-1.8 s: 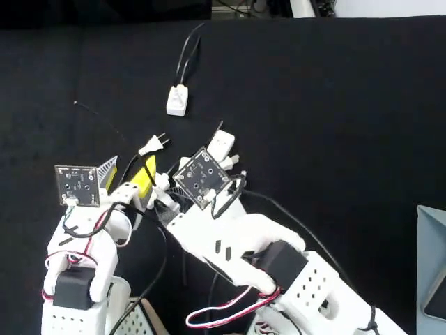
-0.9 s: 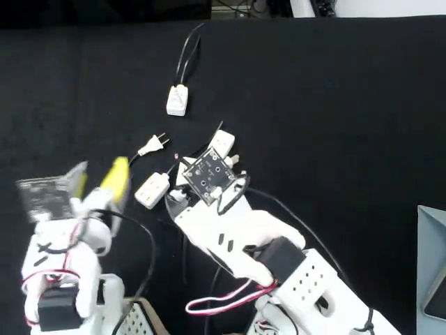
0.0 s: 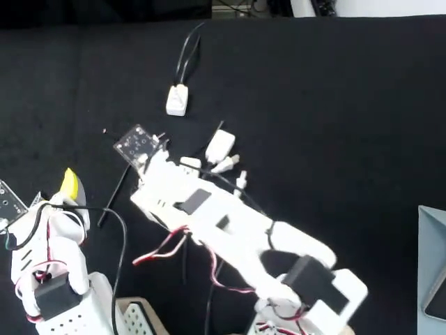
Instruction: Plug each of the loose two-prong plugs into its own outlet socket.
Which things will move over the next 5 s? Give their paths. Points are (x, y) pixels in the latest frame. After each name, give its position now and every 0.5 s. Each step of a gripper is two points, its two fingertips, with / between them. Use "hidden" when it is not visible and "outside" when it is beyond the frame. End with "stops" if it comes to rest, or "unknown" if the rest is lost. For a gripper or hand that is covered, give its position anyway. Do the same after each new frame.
white socket with black cord: hidden hidden hidden hidden (155, 189) (155, 189) (157, 189) (156, 179) (155, 136) (183, 93) (202, 88)
left gripper: (68, 167)/(40, 191) (69, 167)/(41, 191) (69, 167)/(41, 191) (84, 167)/(54, 186) (113, 172)/(84, 180) (131, 185)/(110, 184) (153, 194)/(134, 185) (164, 186)/(146, 176) (165, 147)/(145, 137) (191, 108)/(172, 99) (210, 97)/(192, 89)
right gripper: (144, 194)/(155, 185) (143, 195)/(155, 186) (142, 196)/(155, 186) (151, 189)/(166, 179) (196, 179)/(212, 171) (244, 177)/(262, 173) (246, 180)/(264, 175) (247, 180)/(265, 175) (247, 180)/(265, 175) (260, 173)/(278, 171) (263, 172)/(282, 170)

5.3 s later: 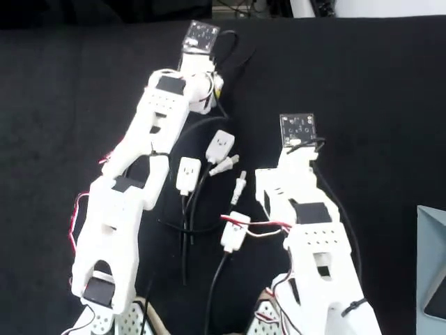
left gripper: (220, 94)/(202, 87) (217, 87)/(197, 83) (205, 74)/(185, 72) (174, 95)/(152, 92) (118, 139)/(96, 139) (116, 168)/(94, 170) (115, 175)/(93, 179) stops
right gripper: (263, 172)/(282, 170) (263, 169)/(281, 169) (263, 169)/(281, 169) (260, 172)/(278, 170) (256, 182)/(274, 178) (246, 182)/(264, 176) (231, 181)/(250, 178) (225, 179)/(246, 182) (231, 178)/(253, 181) (235, 184)/(253, 181) (235, 196)/(245, 184)

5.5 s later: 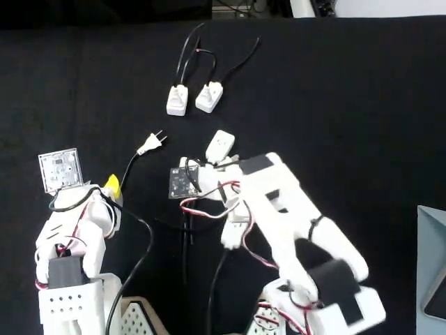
white plug with black cord: hidden hidden hidden hidden hidden (281, 203) (281, 201) (281, 198) hidden hidden (207, 169)
white socket with black cord: (234, 230) (236, 235) (237, 240) stops
left gripper: (113, 174)/(91, 181) (113, 174)/(91, 181) (113, 174)/(91, 181) (113, 174)/(91, 181) (113, 174)/(91, 181) (113, 174)/(91, 181) (113, 174)/(91, 181) (113, 174)/(91, 181) (113, 174)/(91, 181) (115, 172)/(93, 179) (133, 168)/(111, 172)
right gripper: (235, 207)/(236, 187) (250, 202)/(254, 186) (264, 197)/(271, 185) (275, 197)/(284, 189) (278, 205)/(288, 198) (277, 208)/(288, 201) (277, 207)/(288, 200) (277, 202)/(288, 195) (268, 184)/(280, 179) (226, 165)/(240, 161) (199, 172)/(214, 166)

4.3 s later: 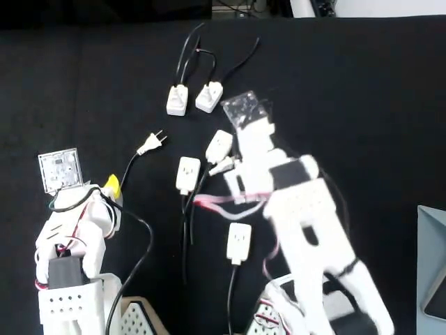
white plug with black cord: hidden (217, 166) (194, 175) (183, 191) (189, 195) (188, 201) (192, 201) (196, 197) (207, 190) (229, 177) (251, 164)
left gripper: (113, 174)/(91, 181) (123, 170)/(100, 175) (150, 167)/(127, 168) (172, 171)/(151, 167) (179, 174)/(170, 168) (178, 164)/(170, 159) (184, 166)/(178, 161) (178, 160)/(171, 156) (178, 158)/(168, 155) (187, 160)/(171, 158) (196, 163)/(175, 161)
right gripper: (238, 164)/(251, 160) (209, 169)/(224, 163) (187, 180)/(201, 172) (178, 198)/(189, 186) (184, 200)/(194, 188) (182, 205)/(193, 193) (185, 204)/(197, 193) (187, 200)/(200, 190) (197, 191)/(212, 183) (219, 174)/(234, 169) (240, 158)/(256, 156)

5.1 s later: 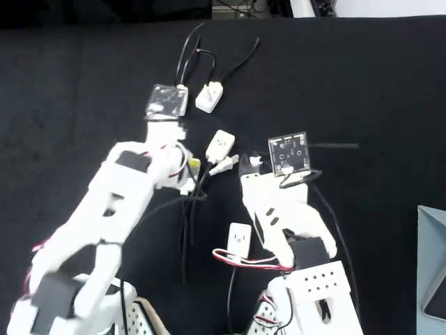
white socket with black cord: (188, 175) (186, 174) (178, 172) (179, 173) (168, 173) (155, 174) (147, 174) (148, 175) hidden hidden hidden
left gripper: (198, 163)/(176, 161) (205, 165)/(176, 161) (192, 157)/(168, 157) (199, 166)/(171, 163) (186, 163)/(161, 163) (167, 157)/(145, 159) (158, 157)/(137, 159) (162, 166)/(141, 165) (174, 183)/(154, 174) (169, 182)/(149, 172) (159, 177)/(139, 167)

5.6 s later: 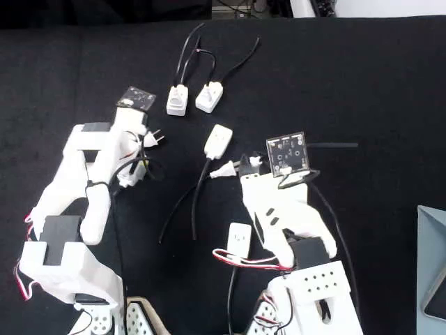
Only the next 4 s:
white plug with black cord: (255, 161) (255, 161) (249, 162) (220, 165) (192, 168) (174, 170) hidden hidden hidden
white socket with black cord: (133, 172) (149, 183) (162, 192) stops
left gripper: (146, 170)/(128, 162) (159, 182)/(141, 173) (163, 191)/(145, 181) (134, 185)/(116, 181) (105, 179)/(86, 181) (87, 176)/(68, 181) stops
right gripper: (244, 155)/(260, 153) (244, 155)/(260, 153) (238, 156)/(254, 154) (210, 163)/(225, 159) (181, 170)/(196, 163) (162, 175)/(177, 167) (159, 178)/(173, 170) (155, 181)/(169, 173) (153, 183)/(167, 175)

